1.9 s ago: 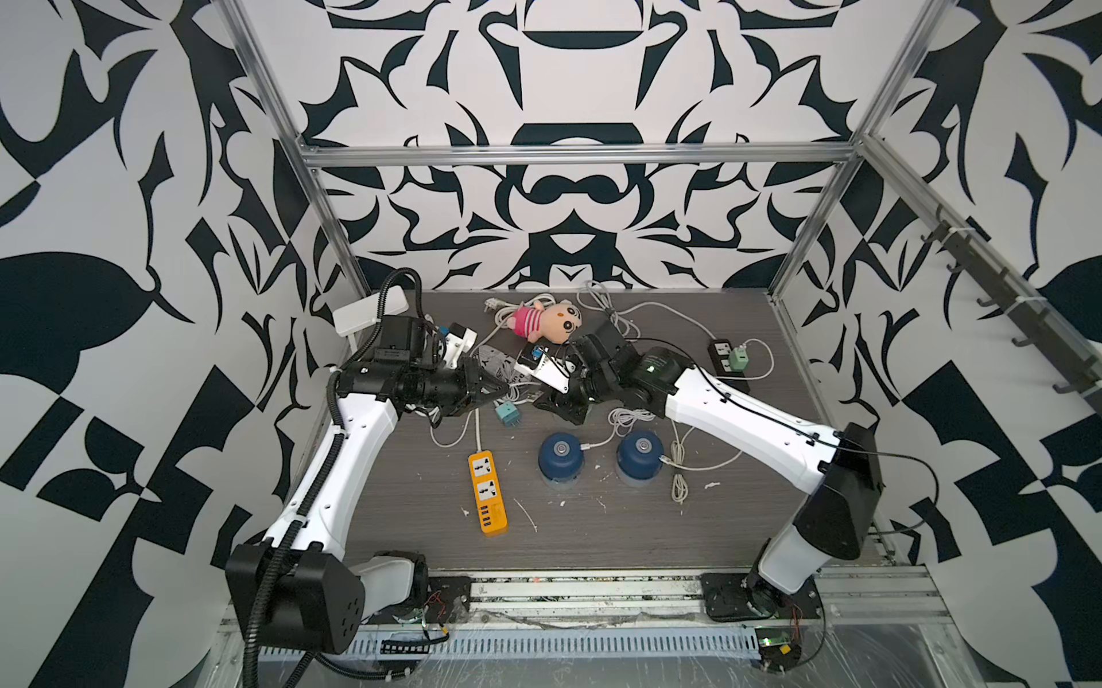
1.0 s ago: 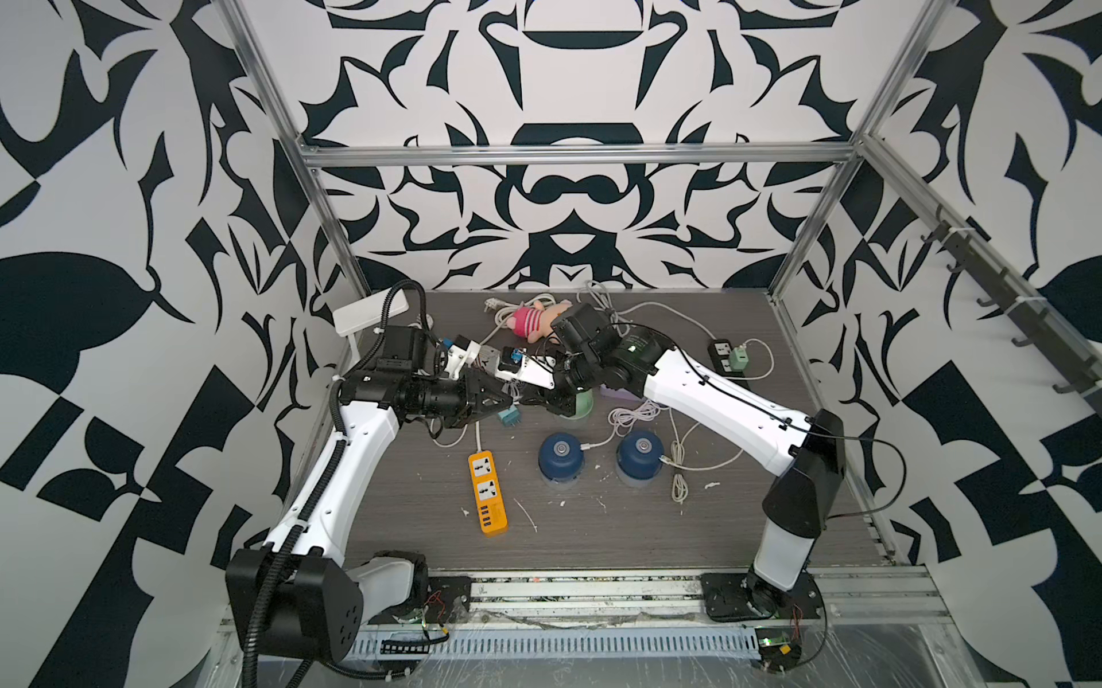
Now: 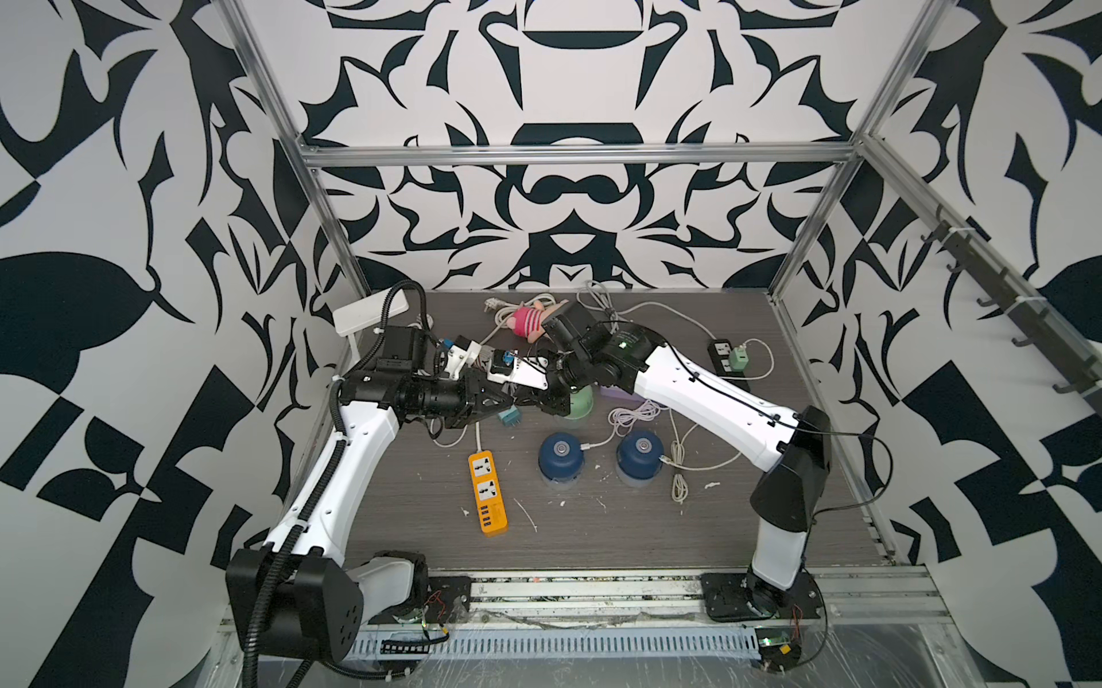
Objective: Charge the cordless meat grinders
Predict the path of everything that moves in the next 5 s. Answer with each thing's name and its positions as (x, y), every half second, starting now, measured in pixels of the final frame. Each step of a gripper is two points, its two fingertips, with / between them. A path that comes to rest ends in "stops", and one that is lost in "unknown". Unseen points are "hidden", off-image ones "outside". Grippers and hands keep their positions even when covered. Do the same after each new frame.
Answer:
green meat grinder: (572, 397) (572, 397) (572, 397) (572, 397) (572, 397) (572, 397) (572, 397) (559, 403) (546, 410) stops
blue meat grinder: (560, 456) (560, 456) (560, 456) (560, 456) (560, 456) (560, 456) (560, 456) (566, 455) (572, 454) (579, 454) (587, 452)
white charging cable: (525, 394) (525, 394) (528, 388) (533, 380) (541, 382) (541, 382) (542, 380) stops
robot's left gripper: (511, 404)/(512, 403) (511, 404)/(512, 403) (494, 407)/(514, 389) (488, 381)/(513, 372) (516, 379)/(545, 373) (522, 378)/(550, 371) (507, 396)/(538, 386) (502, 430)/(526, 420) (519, 473)/(543, 465) (541, 476)/(567, 469) (508, 460)/(542, 462)
robot's right gripper: (516, 403)/(516, 397) (517, 403)/(517, 401) (515, 395)/(515, 394) (546, 318)/(546, 317) (602, 341)/(602, 341) (598, 365)/(598, 364) (584, 374)/(585, 373) (554, 376)/(554, 375) (533, 376)/(534, 375) (558, 364)/(559, 364) (559, 370)/(559, 370)

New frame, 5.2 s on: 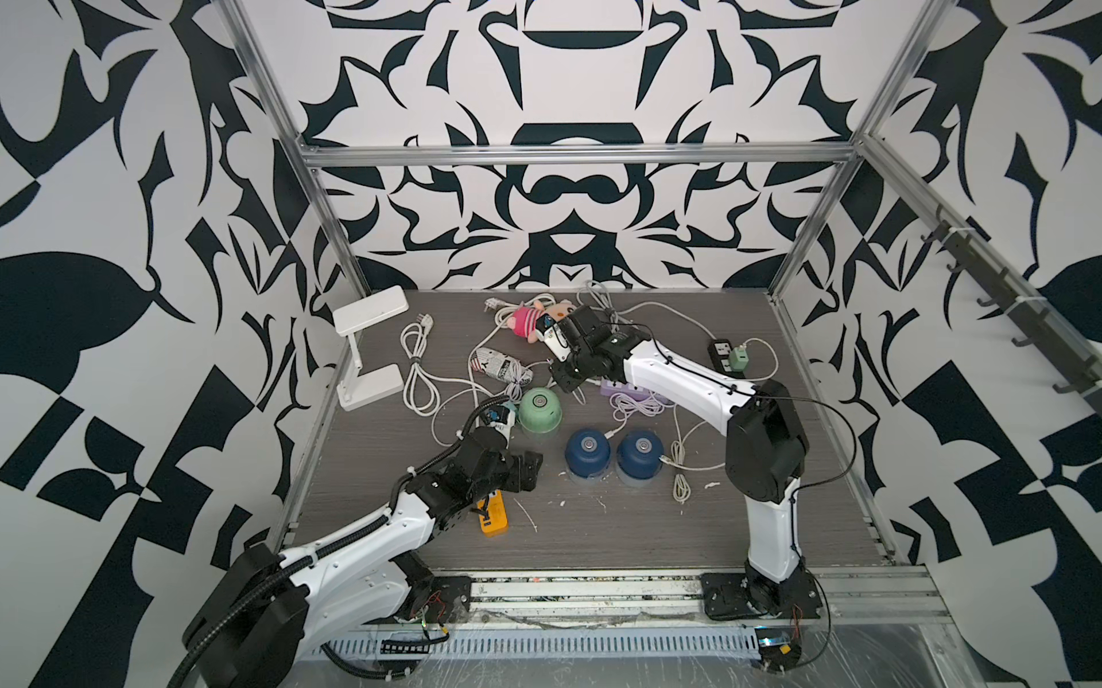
orange power strip: (487, 492) (487, 492) (487, 492) (484, 493) (461, 494) (444, 495) stops
white charging cable: (551, 382) (553, 382) (554, 382) (554, 382) (554, 382) (554, 382) (560, 388) (565, 392) stops
robot's left gripper: (506, 452)/(541, 458) (511, 460)/(544, 461) (481, 469)/(514, 462) (518, 483)/(550, 481) (469, 498)/(505, 487) (489, 463)/(527, 462) (519, 447)/(555, 460) (521, 430)/(554, 443) (523, 416)/(553, 429) stops
robot's right gripper: (559, 370)/(560, 370) (566, 367)/(567, 366) (565, 368)/(566, 367) (566, 370)/(566, 369) (566, 372)/(567, 371) (562, 377)/(563, 376) (561, 381)/(561, 381) (557, 388)/(557, 388) (552, 391)/(553, 391) (555, 393)/(555, 392) (551, 401)/(552, 400)

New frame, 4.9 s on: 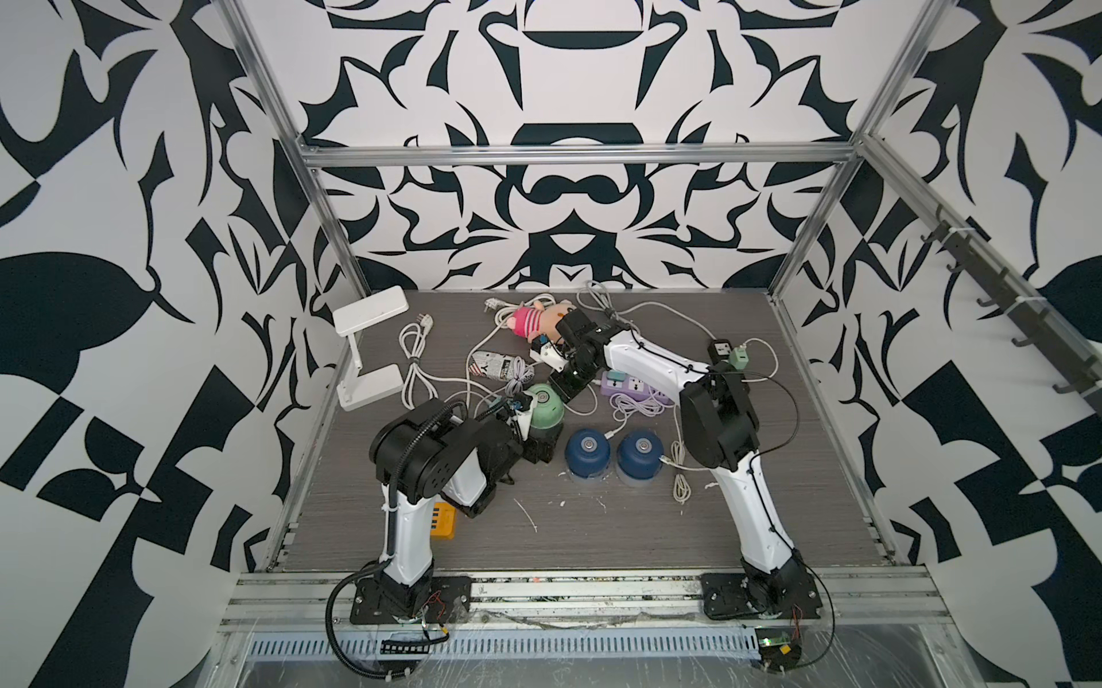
green meat grinder: (542, 406) (540, 407) (538, 409) (535, 407) (528, 401) (519, 392) stops
robot's left gripper: (528, 409)/(560, 425) (522, 410)/(557, 425) (524, 403)/(558, 419) (524, 403)/(557, 417) (513, 392)/(549, 407) (499, 377)/(537, 393) stops
robot's right gripper: (552, 397)/(553, 397) (549, 402)/(550, 402) (550, 404)/(550, 404) (550, 405)/(551, 404) (570, 381)/(570, 381) (553, 392)/(554, 391) (546, 389)/(546, 388) (545, 402)/(545, 401) stops

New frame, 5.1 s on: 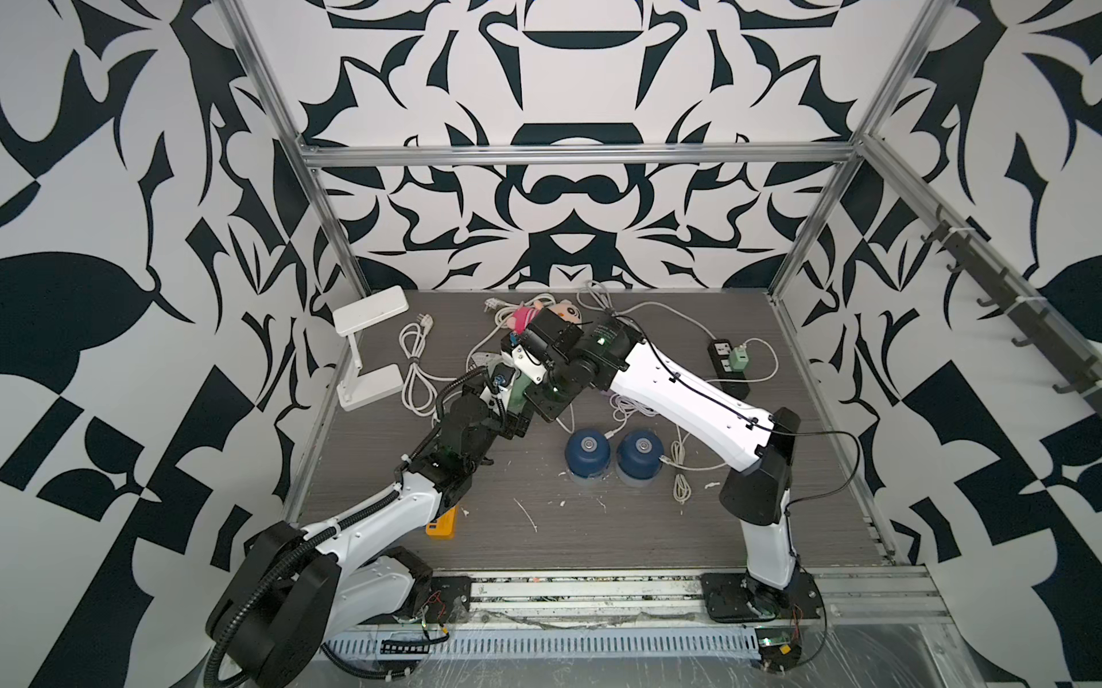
green meat grinder: (515, 389) (514, 389) (513, 391) (515, 399) (529, 405) stops
robot's left gripper: (495, 374)/(533, 392) (496, 375)/(534, 393) (495, 377)/(534, 394) (498, 383)/(537, 401) (506, 395)/(543, 411) (525, 404)/(559, 418) (517, 420)/(553, 434) (499, 433)/(540, 438) (459, 438)/(503, 425) (447, 402)/(483, 387) (486, 407)/(511, 398)
robot's right gripper: (538, 402)/(539, 401) (540, 398)/(541, 397) (536, 400)/(537, 399) (540, 404)/(541, 403) (551, 416)/(568, 401) (565, 405)/(583, 390) (563, 401)/(583, 385) (561, 398)/(581, 383) (566, 397)/(586, 382) stops

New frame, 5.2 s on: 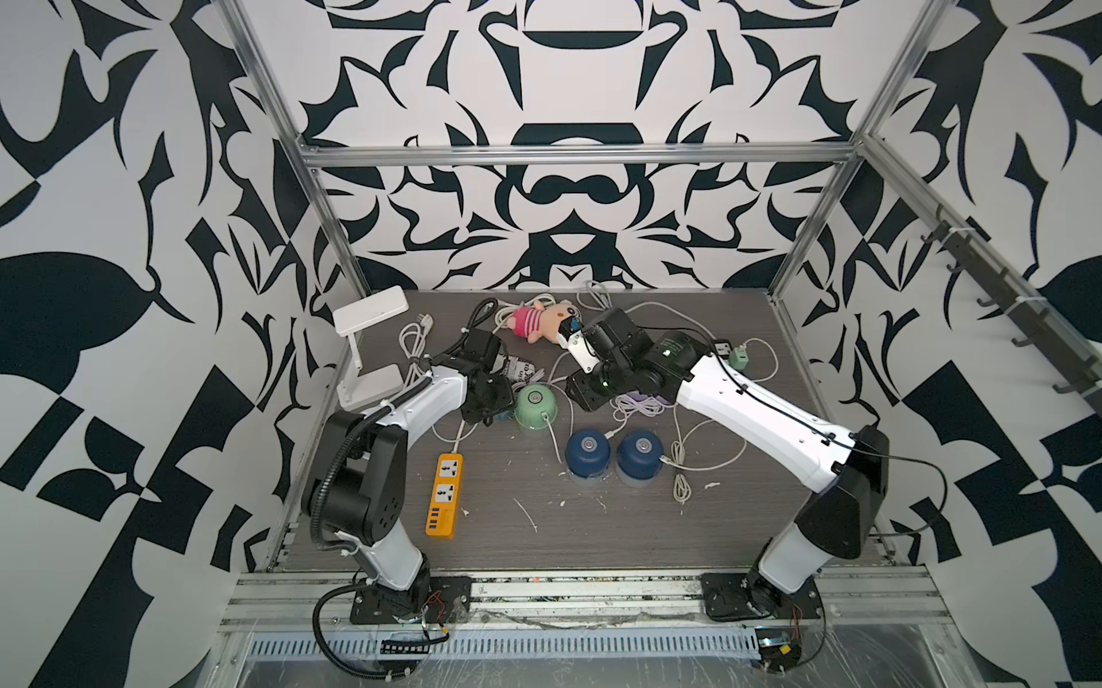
teal charger plug: (501, 408) (503, 408) (500, 412) (498, 420) (496, 423) hidden hidden (504, 390) (516, 396) (518, 397) (545, 390)
robot's left gripper: (487, 412)/(511, 403) (483, 405)/(508, 395) (483, 409)/(506, 401) (482, 417)/(504, 411) (485, 423)/(509, 417) (487, 428)/(507, 423) (485, 416)/(503, 413) (496, 391)/(513, 399) (511, 392)/(526, 404) (514, 397)/(528, 411) (494, 384)/(531, 411)
robot's right gripper: (567, 392)/(583, 382) (562, 393)/(578, 383) (561, 392)/(577, 382) (560, 393)/(576, 383) (559, 392)/(575, 382) (559, 392)/(575, 382) (546, 379)/(565, 369) (529, 368)/(546, 365) (519, 389)/(533, 386) (513, 398)/(521, 396) (521, 393)/(528, 391)

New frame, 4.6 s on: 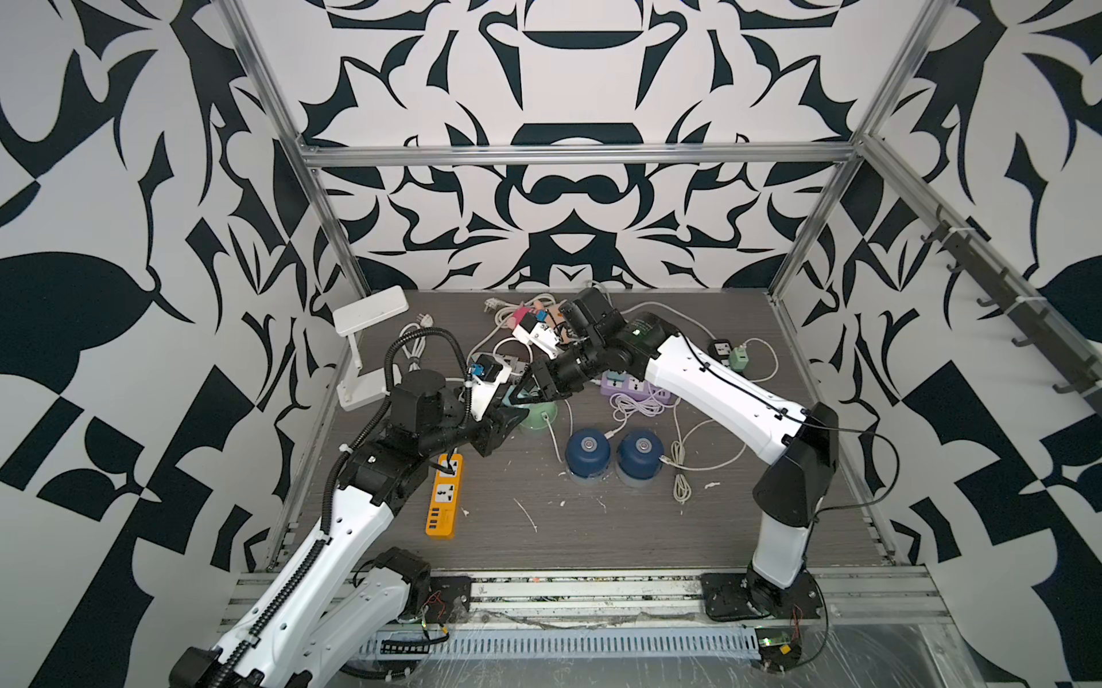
orange power strip: (444, 495) (444, 495) (444, 495) (461, 493) (490, 488) stops
teal charger plug: (518, 397) (554, 387) (575, 386) (557, 395) (537, 401) hidden hidden hidden hidden hidden hidden
robot's left gripper: (514, 397)/(528, 411) (475, 384)/(518, 398) (413, 470)/(454, 444) (436, 499)/(464, 462) (471, 467)/(486, 429) (419, 435)/(437, 397) stops
robot's right gripper: (513, 399)/(521, 397) (549, 381)/(558, 379) (570, 381)/(580, 380) (564, 385)/(574, 383) (514, 413)/(524, 408) (498, 455)/(508, 449) (491, 465)/(502, 459) (494, 469)/(505, 464) (493, 474)/(504, 469) stops

